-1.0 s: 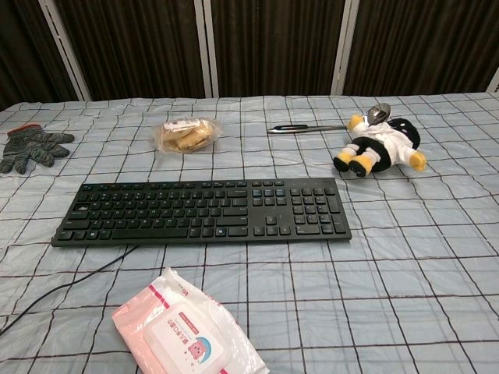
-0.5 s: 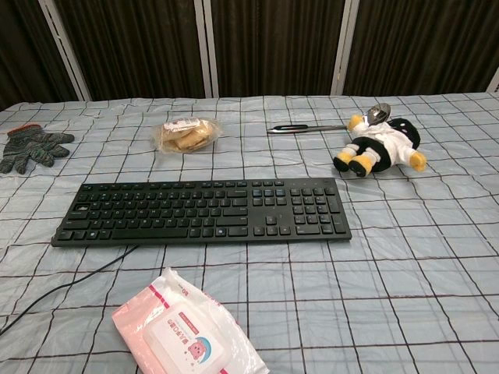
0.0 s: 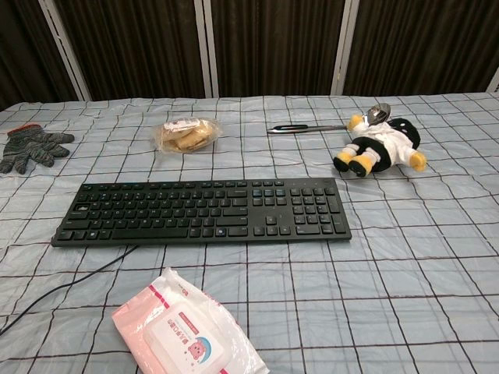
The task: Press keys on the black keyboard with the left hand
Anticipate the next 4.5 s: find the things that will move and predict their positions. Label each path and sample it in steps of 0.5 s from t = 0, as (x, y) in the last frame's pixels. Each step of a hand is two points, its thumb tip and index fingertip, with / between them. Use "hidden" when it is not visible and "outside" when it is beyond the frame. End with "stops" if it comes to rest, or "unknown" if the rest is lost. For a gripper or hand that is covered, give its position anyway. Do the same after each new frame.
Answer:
left robot hand: outside (0, 143)/(12, 112) (41, 162)/(99, 144) (124, 175)/(164, 164) (145, 189)/(177, 182) (148, 197)/(181, 190) (151, 202)/(184, 195) (150, 205)/(185, 196) (150, 202)/(184, 195) (149, 188)/(183, 181)

